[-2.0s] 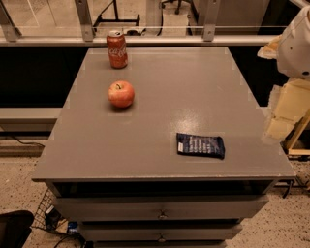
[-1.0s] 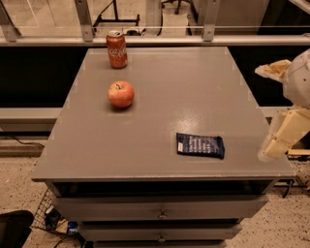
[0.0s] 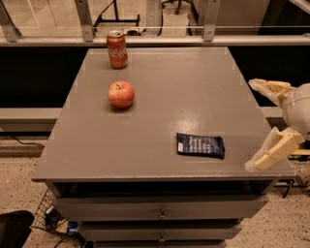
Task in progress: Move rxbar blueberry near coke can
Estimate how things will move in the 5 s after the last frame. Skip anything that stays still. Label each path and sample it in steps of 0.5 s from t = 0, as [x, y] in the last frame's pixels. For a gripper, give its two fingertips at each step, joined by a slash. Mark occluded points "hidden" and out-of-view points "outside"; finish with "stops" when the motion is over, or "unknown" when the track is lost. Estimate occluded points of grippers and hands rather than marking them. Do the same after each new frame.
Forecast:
dark blue rxbar blueberry bar: [201, 146] [201, 146] [201, 146] [201, 146] [201, 146] [201, 146] [201, 146] [201, 146] [201, 146] [200, 147] [201, 139]
white gripper with yellow fingers: [250, 83]/[248, 167] [243, 88]/[240, 165] [236, 93]/[232, 164] [227, 99]/[221, 165] [220, 105]/[214, 169] [219, 108]/[212, 173] [217, 111]/[209, 176] [210, 119]/[205, 170] [203, 127]/[200, 163] [201, 134]/[198, 158] [202, 128]/[199, 147]

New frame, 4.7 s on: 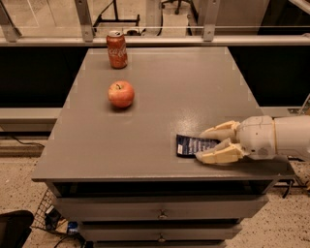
dark blue rxbar blueberry bar: [200, 148] [201, 135] [202, 122] [202, 105] [190, 74] [175, 50] [162, 43] [152, 44] [148, 55] [146, 62] [144, 63]
white gripper with yellow fingers: [201, 136]/[198, 156] [202, 123]/[199, 143] [203, 111]/[201, 129] [204, 94]/[202, 110] [194, 64]/[190, 78] [180, 40]/[175, 54] [167, 35]/[161, 47] [157, 36]/[150, 47] [154, 47]/[146, 57] [151, 55]/[143, 65] [150, 56]/[141, 66]

